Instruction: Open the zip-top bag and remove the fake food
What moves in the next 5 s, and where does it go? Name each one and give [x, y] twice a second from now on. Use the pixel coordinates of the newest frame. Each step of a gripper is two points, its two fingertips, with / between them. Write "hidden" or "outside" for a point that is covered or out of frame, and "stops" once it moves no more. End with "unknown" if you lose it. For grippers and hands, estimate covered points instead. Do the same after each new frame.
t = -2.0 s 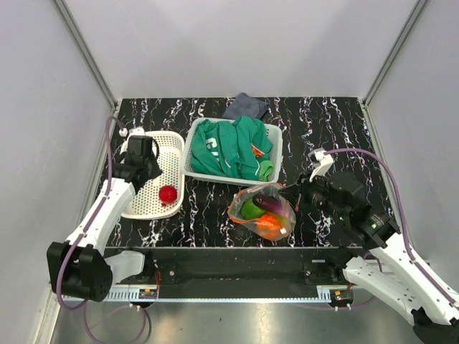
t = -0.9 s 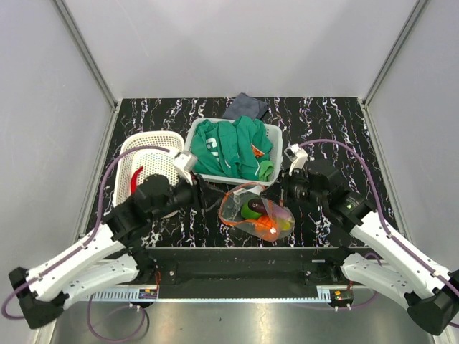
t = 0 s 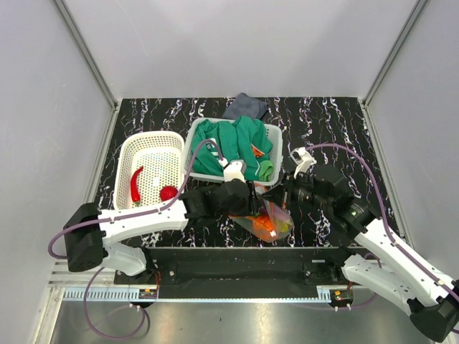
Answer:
clear zip-top bag with orange zipper: [263, 214] [264, 214] [265, 214] [265, 214] [264, 212] [260, 211] [248, 208] [252, 209] stops
purple toy eggplant: [271, 211] [272, 212] [273, 212] [273, 213] [267, 212] [241, 201] [193, 174] [156, 176] [145, 181] hidden [173, 161]
orange toy pumpkin: [264, 226] [264, 227] [264, 227] [264, 227] [264, 227] [262, 226] [248, 221] [254, 225] stops
green toy bell pepper: [255, 210] [256, 210] [257, 210] [257, 210] [257, 208] [257, 204] [252, 199] [252, 203] stops
yellow toy fruit: [280, 224] [280, 225] [280, 225] [280, 225] [279, 225] [275, 222] [264, 224] [269, 224] stops
robot's left gripper: [247, 204]/[260, 204] [249, 203]/[266, 203] [253, 202]/[269, 202] [256, 201]/[267, 202] [252, 198]/[262, 202] [223, 186]/[233, 192] [165, 161]/[178, 162] [142, 164]/[155, 162] [127, 171]/[138, 164] [148, 167]/[163, 159] [227, 182]/[235, 186]

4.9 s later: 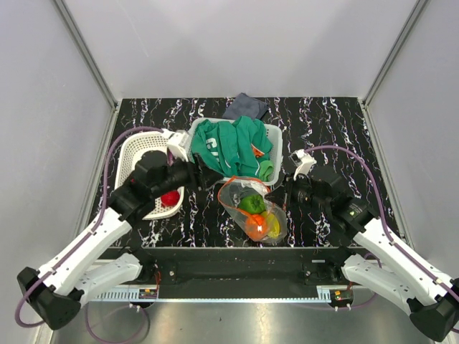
clear zip-top bag with orange zipper: [253, 210] [258, 211] [261, 215] [263, 218] [266, 220] [266, 219] [256, 217] [251, 218] [250, 218] [253, 224] [257, 227]
orange toy pumpkin: [256, 226] [256, 226] [259, 228] [261, 230] [266, 230] [266, 229] [257, 220] [261, 213] [263, 208] [260, 202] [228, 180]
green toy bell pepper: [252, 204] [255, 204] [257, 207] [260, 211] hidden hidden hidden [231, 216] [229, 215] [235, 228] [244, 238]
yellow toy fruit: [271, 225] [271, 225] [274, 224] [278, 224] [284, 223] [284, 222] [262, 224] [245, 226] [244, 229] [254, 241] [262, 249]
robot's left gripper: [212, 173]/[223, 176] [252, 204]/[258, 210] [261, 207]/[268, 213] [253, 219]/[268, 232] [256, 220]/[274, 231] [259, 220]/[271, 228] [248, 209]/[262, 219] [252, 202]/[266, 213] [256, 204]/[270, 216] [254, 195]/[265, 210] [233, 171]/[248, 184]

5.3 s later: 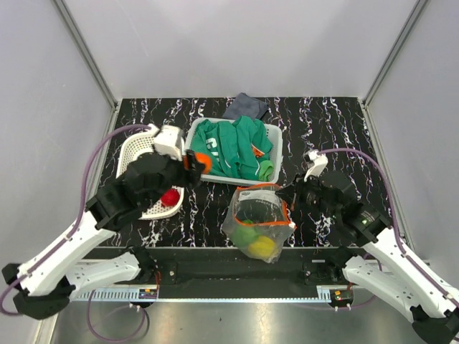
clear zip-top bag with orange zipper: [258, 223] [270, 211] [271, 206] [267, 206] [267, 209] [267, 212] [267, 214] [269, 214] [272, 214] stops
orange toy pumpkin: [199, 163] [163, 181] [149, 195] [151, 204] [151, 204] [151, 204] [151, 204] hidden hidden [151, 204] [151, 204]
green toy bell pepper: [245, 234] [266, 214] [275, 208] [275, 211] [270, 212] [264, 212] [262, 212] [265, 212] [266, 210] [263, 205] [260, 202]
yellow toy fruit: [262, 247] [286, 225] [293, 217] [288, 219] [283, 222] [278, 225] [277, 226] [280, 225] [285, 226] stops
robot's left gripper: [185, 160]/[204, 165] [138, 184]/[154, 176] [135, 191]/[156, 177] [208, 178]/[216, 177] [254, 199]/[256, 201] [258, 197]/[261, 199] [254, 199]/[267, 207] [255, 201]/[272, 211] [262, 202]/[267, 205] [258, 201]/[264, 204] [250, 199]/[255, 203]
robot's right gripper: [277, 192]/[277, 192] [290, 189]/[290, 189] [263, 197]/[263, 197] [258, 195]/[258, 195] [262, 193]/[262, 193] [266, 197]/[266, 197] [269, 199]/[269, 199] [270, 200]/[270, 200] [271, 201]/[271, 201] stops

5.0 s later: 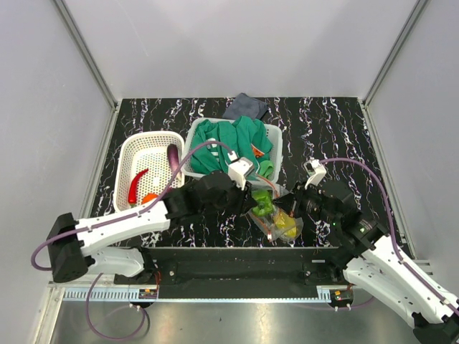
clear zip-top bag with orange zipper: [273, 211] [273, 209] [272, 207] [273, 207] [273, 207] [272, 208] [272, 209] [265, 213] [267, 214] [264, 216] [247, 213]
green toy bell pepper: [261, 203] [245, 190] [188, 153] [156, 172] [158, 180] stops
yellow toy fruit: [285, 225] [286, 224] [286, 224] [286, 224] [286, 224] [286, 224] [285, 224] [273, 227] [274, 228] [273, 228] [255, 226]
gray toy fish: hidden [270, 213] [270, 213] [270, 213] [270, 213] [270, 213] [270, 214] [264, 219] [265, 219] [262, 220] [246, 218]
robot's left gripper: [251, 199]/[257, 203] [230, 187]/[236, 190] [179, 156]/[186, 155] [144, 172]/[149, 168] [136, 182]/[155, 168] [185, 164]/[197, 162] [253, 202]/[257, 205] [257, 196]/[259, 198] [258, 201]/[259, 202] [252, 204]/[254, 205] [242, 200]/[243, 200]
robot's right gripper: [274, 201]/[274, 201] [275, 199]/[275, 199] [275, 200]/[275, 200] [276, 199]/[276, 199] [275, 199]/[275, 199] [273, 199]/[273, 199] [267, 199]/[267, 199] [257, 197]/[257, 197] [262, 201]/[262, 201] [256, 199]/[256, 199] [244, 191]/[244, 191]

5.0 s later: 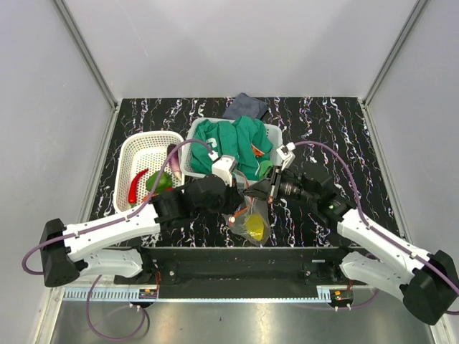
yellow toy fruit: [255, 226] [255, 226] [258, 225] [260, 223] [257, 219] [251, 213] [246, 207] [203, 193] [159, 180] hidden hidden
gray toy fish: [246, 218] hidden hidden hidden hidden [255, 215] stops
robot's left gripper: [241, 199]/[243, 200] [250, 211]/[252, 212] [245, 218]/[258, 221] [245, 221]/[261, 223] [252, 217]/[259, 219] [244, 209]/[251, 211] [250, 204]/[255, 209] [242, 175]/[248, 180] [148, 164]/[156, 161] [130, 189]/[151, 174] [205, 173]/[214, 175]
robot's right gripper: [244, 191]/[244, 191] [262, 201]/[262, 201] [265, 205]/[265, 205] [265, 206]/[265, 206] [265, 206]/[265, 206] [265, 202]/[265, 202] stops

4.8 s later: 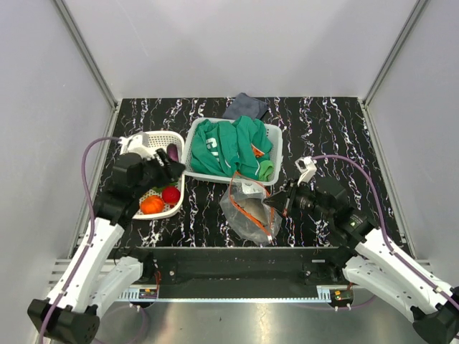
clear zip-top bag with orange zipper: [250, 211] [252, 213] [253, 215] [250, 218] [238, 223] [223, 220] [230, 223] [235, 225] [236, 224] stops
gray toy fish: [253, 211] [255, 213] [256, 214] [253, 220] [240, 231] [225, 228] [232, 228] [236, 230] hidden hidden hidden
robot's left gripper: [174, 169]/[186, 166] [245, 195]/[252, 199] [259, 199]/[262, 201] [246, 207]/[248, 208] [238, 206]/[242, 208] [225, 204]/[227, 205] [231, 220]/[236, 221] [233, 230]/[249, 229] [243, 228]/[255, 226] [230, 225]/[236, 225] [228, 228]/[247, 227]
robot's right gripper: [265, 201]/[265, 201] [264, 199]/[264, 199] [264, 201]/[264, 201] [256, 198]/[256, 198] [239, 197]/[239, 197] [233, 198]/[233, 198] [245, 204]/[245, 204] [249, 210]/[249, 210] [253, 211]/[253, 211] stops

